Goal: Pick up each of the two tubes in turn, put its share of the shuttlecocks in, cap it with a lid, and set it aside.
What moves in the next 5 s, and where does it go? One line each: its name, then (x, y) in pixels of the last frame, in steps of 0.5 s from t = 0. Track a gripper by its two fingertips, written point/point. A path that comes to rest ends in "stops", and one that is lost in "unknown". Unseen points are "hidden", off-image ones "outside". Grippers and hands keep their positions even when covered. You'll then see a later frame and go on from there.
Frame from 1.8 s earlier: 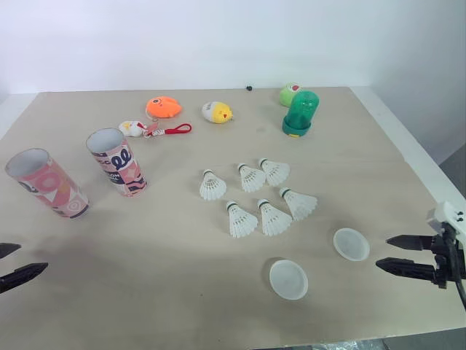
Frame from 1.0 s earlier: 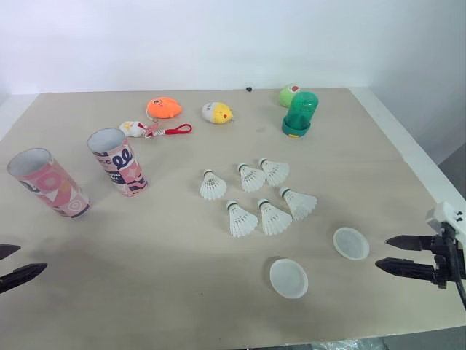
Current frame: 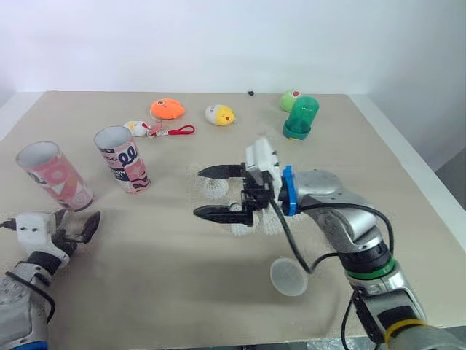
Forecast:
pink patterned tube: (56, 177) (56, 172) (56, 168) (52, 171) (79, 205) (95, 226) (103, 224) (113, 220) (124, 217) (134, 214) (136, 215)
white shuttlecock: (241, 219) (241, 219) (241, 219) (240, 220) (237, 219) (236, 219) (238, 218) (223, 211) (203, 203) (183, 194) hidden
left gripper: (66, 209)/(100, 211) (63, 195)/(98, 195) (60, 182)/(96, 179) (58, 185)/(93, 184) (71, 213)/(93, 237) (78, 228)/(86, 256) (85, 226)/(91, 252) (95, 223)/(102, 248) (106, 219)/(113, 245) (117, 216)/(124, 242) (120, 217)/(127, 244)
right gripper: (197, 174)/(193, 212) (195, 167)/(187, 203) (192, 160)/(182, 194) (205, 167)/(193, 202) (232, 215)/(220, 249) (233, 222)/(215, 249) (236, 219)/(211, 238) (224, 213)/(205, 228) (209, 208)/(197, 219) (194, 202)/(189, 210) (202, 192)/(192, 204)

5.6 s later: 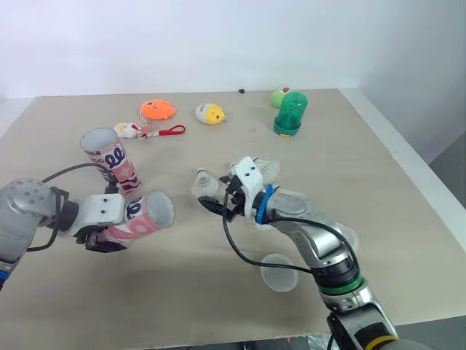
pink patterned tube: (137, 217) (137, 217) (137, 217) (137, 217) (138, 216) (141, 215) (143, 216) (145, 216) stops
white shuttlecock: (205, 185) (205, 184) (205, 182) (192, 168) (180, 177) (173, 202) hidden hidden hidden hidden hidden
white shuttlecock: (266, 214) hidden hidden hidden (267, 214) (268, 214) (270, 214) (271, 214) (272, 215) (251, 212) (197, 203)
left gripper: (120, 221)/(127, 248) (120, 221)/(127, 249) (121, 221)/(128, 248) (121, 220)/(129, 247) (123, 220)/(130, 247) (125, 219)/(133, 246) (127, 219)/(135, 246) (129, 220)/(136, 246) (130, 220)/(138, 247) stops
right gripper: (219, 179)/(198, 199) (210, 186)/(188, 203) (202, 172)/(188, 182) (189, 166)/(178, 172) (179, 181)/(171, 186) (191, 212)/(184, 221) (234, 219)/(220, 237) (269, 225)/(248, 247) (271, 220)/(249, 229) (251, 216)/(232, 217) (197, 210)/(189, 215)

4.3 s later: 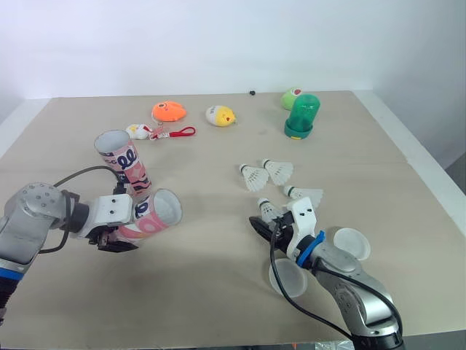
pink patterned tube: (146, 216) (147, 214) (148, 213) (147, 214) (146, 214) (148, 213) (183, 189) (208, 197) (211, 202) stops
white shuttlecock: (273, 215) (218, 206) (173, 200) (165, 203) hidden (166, 203) (188, 176) (208, 186) (211, 191) hidden hidden
white plastic lid: (288, 277) (288, 277) (288, 277) (288, 277) (287, 277) (287, 277) (288, 280) (288, 277) (287, 276) (259, 241) (224, 197)
left gripper: (131, 220)/(139, 247) (132, 218)/(139, 245) (133, 217)/(140, 244) (133, 217)/(141, 244) (132, 217)/(140, 244) (133, 215)/(142, 242) (178, 196)/(191, 221) (206, 204)/(227, 222) (210, 208)/(233, 224) stops
right gripper: (272, 218)/(249, 218) (219, 212)/(206, 216) (173, 204)/(170, 213) (162, 184)/(159, 212) (162, 191)/(161, 197) (164, 189)/(164, 195) (232, 204)/(233, 216) (267, 233)/(274, 267) (273, 254)/(276, 270) (246, 221)/(247, 230) (212, 176)/(212, 183)

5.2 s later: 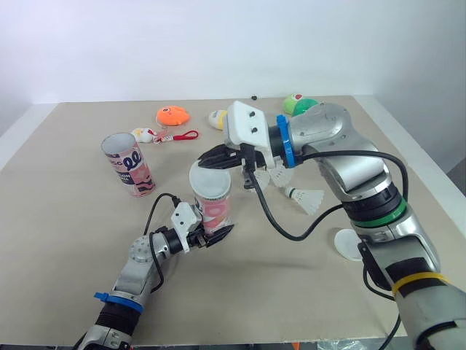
pink patterned tube: (213, 202) (214, 202) (216, 203) (218, 203) (221, 203) stops
white plastic lid: (210, 179) (212, 182) (214, 184) (217, 185) (224, 184) (223, 184) (222, 184) (221, 184) (222, 184) stops
right gripper: (198, 158)/(198, 165) (201, 164)/(201, 170) (204, 168)/(204, 174) (206, 169)/(207, 175) (216, 168)/(216, 174) stops

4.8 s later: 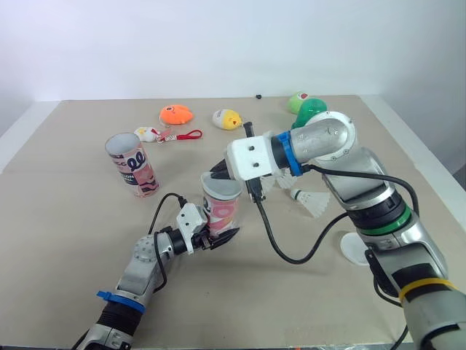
white plastic lid: (221, 184) (229, 181) (234, 179) (229, 180) (223, 182) (223, 183) (221, 185) (219, 186) (218, 188) stops
right gripper: (210, 171)/(210, 176) (217, 166)/(217, 172) (221, 163)/(222, 169) (215, 165)/(216, 171) (209, 167)/(210, 173) (210, 169)/(211, 175) (207, 170)/(208, 176) (205, 172)/(206, 177) (204, 167)/(205, 181) (203, 160)/(203, 184) (202, 153)/(201, 187)

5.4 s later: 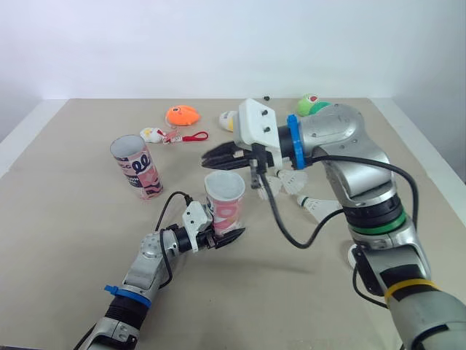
pink patterned tube: (225, 203) (227, 206) (229, 206) (219, 211) (216, 214) (223, 212) (293, 172) (361, 156) (398, 172) (420, 181) (417, 181)
white plastic lid: (224, 185) (227, 188) (229, 189) (219, 194) (217, 197) (224, 197) (308, 152) (385, 133) (422, 150) (443, 161) (440, 160)
left gripper: (222, 211)/(245, 228) (224, 214)/(247, 230) (224, 214)/(247, 231) (215, 216)/(231, 242) (206, 220)/(217, 252) (204, 221)/(214, 254) (223, 188)/(235, 221) (246, 168)/(262, 201) (264, 171)/(282, 204) (248, 177)/(270, 205) (182, 186)/(211, 203)
right gripper: (202, 157)/(202, 164) (213, 190)/(214, 195) (216, 190)/(216, 195) (238, 182)/(232, 206) (235, 210)/(223, 243) (226, 217)/(210, 246) (284, 184)/(258, 205) (346, 170)/(315, 185) (384, 184)/(353, 194) (378, 189)/(350, 202) (306, 182)/(287, 206)

